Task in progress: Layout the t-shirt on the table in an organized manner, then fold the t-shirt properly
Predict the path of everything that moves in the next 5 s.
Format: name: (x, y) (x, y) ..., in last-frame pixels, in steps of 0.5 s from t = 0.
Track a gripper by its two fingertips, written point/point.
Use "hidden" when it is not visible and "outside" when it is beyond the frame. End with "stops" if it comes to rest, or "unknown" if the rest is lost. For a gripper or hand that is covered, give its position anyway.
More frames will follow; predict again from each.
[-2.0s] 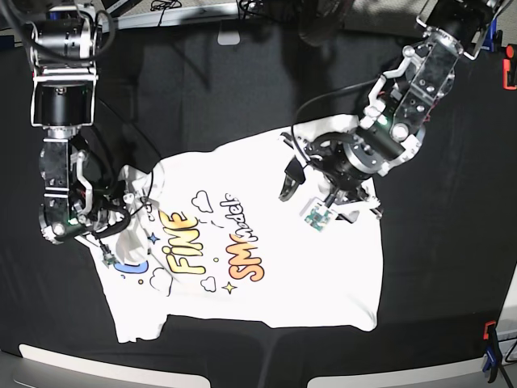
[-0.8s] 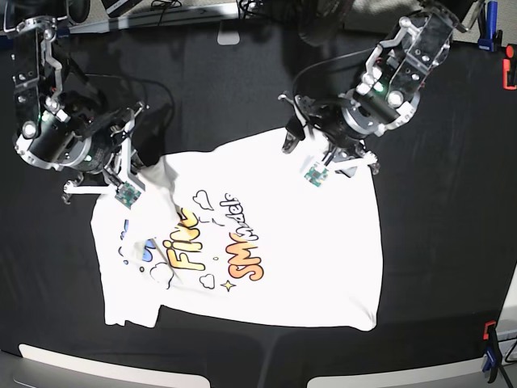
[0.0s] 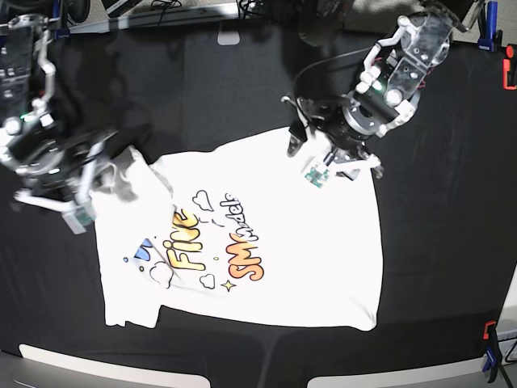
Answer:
white printed t-shirt: (246, 230) (246, 230) (246, 230) (248, 228) (262, 226) (263, 224) (264, 222) (264, 220) (265, 220) (266, 219) (266, 215)
robot's left gripper: (315, 171)/(293, 155) (334, 148)/(316, 129) (341, 132)/(325, 113) (378, 135)/(377, 135) (440, 148)/(439, 147) (435, 135)/(435, 134) stops
robot's right gripper: (103, 186)/(80, 203) (19, 171)/outside (21, 164)/outside (21, 165)/outside (73, 172)/(51, 180) (133, 221)/(112, 225) (152, 217)/(132, 219) (159, 213)/(158, 213) (155, 236)/(153, 236) (154, 237)/(154, 237) (187, 181)/(187, 181)

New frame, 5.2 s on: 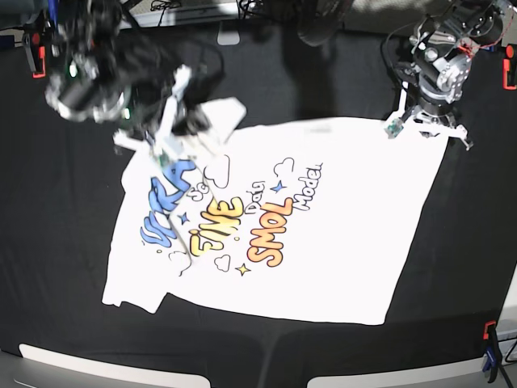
white printed t-shirt: (267, 214) (263, 204) (266, 203) (269, 205) (269, 207) (266, 195) (265, 191) (265, 191) (272, 197) (296, 214) (301, 217)
robot's left gripper: (433, 136)/(433, 135) (434, 136)/(433, 136) (454, 150)/(454, 149) (480, 173)/(472, 167) (481, 174)/(472, 168) (483, 172)/(474, 166) (482, 172)/(473, 167) (479, 168)/(470, 162) (479, 168)/(470, 163) (479, 169)/(469, 163) (480, 176)/(471, 171)
robot's right gripper: (199, 137)/(198, 137) (171, 66)/(170, 66) (198, 66)/(197, 67) (215, 62)/(214, 63) (200, 113)/(200, 114) (255, 43)/(238, 72) (126, 129)/(101, 134) (159, 133)/(143, 130) (165, 182)/(165, 182) (261, 253)/(260, 253) (327, 227)/(300, 243)

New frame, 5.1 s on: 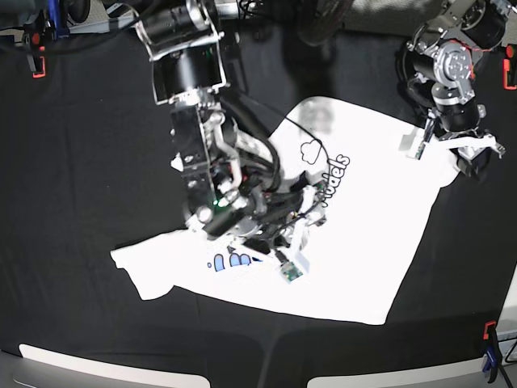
white printed t-shirt: (302, 217) (302, 217) (303, 217) (315, 219) (319, 217) (319, 214) (320, 211) (320, 211) (316, 214) (297, 212) (260, 200)
robot's left gripper: (481, 181)/(472, 175) (477, 169)/(468, 163) (477, 159)/(468, 153) (507, 174)/(498, 169) (507, 174)/(498, 170) (484, 204)/(474, 200) (415, 208)/(402, 201) stops
robot's right gripper: (322, 226)/(296, 242) (277, 207)/(250, 226) (217, 148)/(196, 161) (309, 141)/(308, 142) (359, 103)/(343, 128) (261, 178)/(246, 195) (260, 213)/(254, 234) (276, 219)/(274, 227) (248, 235)/(248, 236) (140, 216)/(140, 216) (38, 189)/(38, 190)

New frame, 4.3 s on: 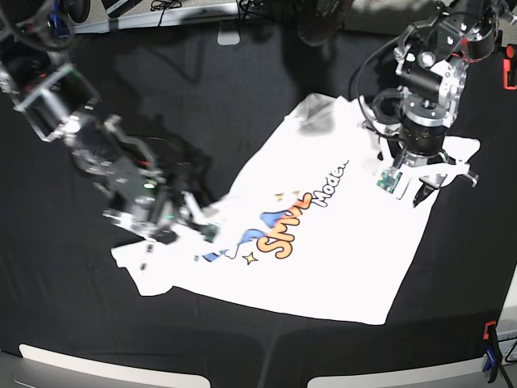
white printed t-shirt: (312, 217) (275, 204) (252, 197) (251, 197) (251, 197) (251, 197) (249, 199) (234, 206) (221, 221) stops
robot's right gripper: (184, 234)/(184, 234) (64, 193)/(64, 194) (45, 179)/(33, 202) (65, 254)/(43, 257) (105, 264)/(90, 261) (126, 249)/(110, 246) (126, 255)/(125, 255) (75, 315)/(74, 315) (72, 352)/(70, 352) (129, 343)/(114, 343) (175, 256)/(157, 270)

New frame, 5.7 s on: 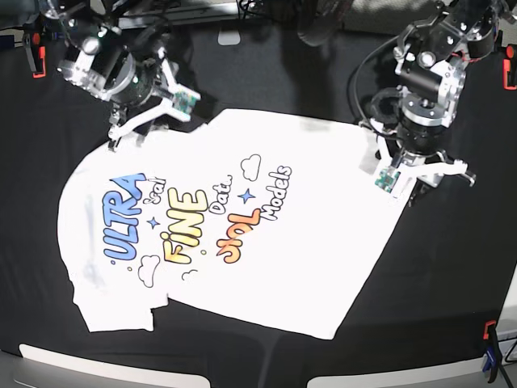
white printed t-shirt: (222, 221) (222, 221) (222, 221) (222, 221) (222, 220) (221, 211) (220, 205) stops
robot's left gripper: (415, 204)/(402, 197) (412, 200)/(399, 194) (412, 200)/(398, 193) (412, 200)/(398, 193) (412, 200)/(399, 193) (434, 161)/(422, 153) (396, 127)/(390, 115) (429, 134)/(423, 121) (418, 147)/(411, 133) (418, 147)/(412, 133) (408, 145)/(408, 145)
robot's right gripper: (175, 110)/(164, 131) (187, 123)/(178, 142) (177, 154)/(168, 171) (159, 147)/(149, 165) (183, 144)/(183, 145) (102, 77)/(102, 77) (91, 70)/(91, 71) (91, 73)/(90, 74) (91, 73)/(91, 74) (91, 74)/(91, 74) (88, 80)/(88, 81)

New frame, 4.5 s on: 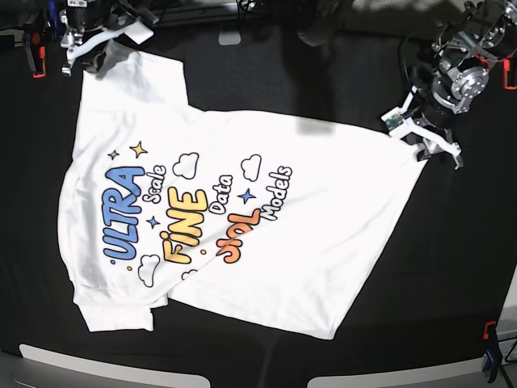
white printed t-shirt: (220, 205) (218, 203) (217, 201) (217, 201) (217, 201) (217, 202) (218, 199) (219, 182) (225, 163) (231, 157) (231, 177)
robot's left gripper: (418, 147)/(412, 133) (408, 145)/(408, 145) (396, 127)/(396, 127) (401, 136)/(401, 136) (402, 137)/(402, 136) (405, 142)/(404, 141) (405, 142)/(404, 141) (422, 149)/(422, 149) (452, 112)/(451, 111) (432, 128)/(431, 127) (417, 177)/(416, 177)
robot's right gripper: (91, 74)/(91, 74) (88, 80)/(88, 81) (80, 47)/(80, 48) (100, 40)/(97, 43) (126, 49)/(115, 67) (116, 68)/(106, 86) (128, 81)/(127, 81) (127, 31)/(127, 31) outside (102, 36)/(102, 37) (96, 122)/(95, 123)

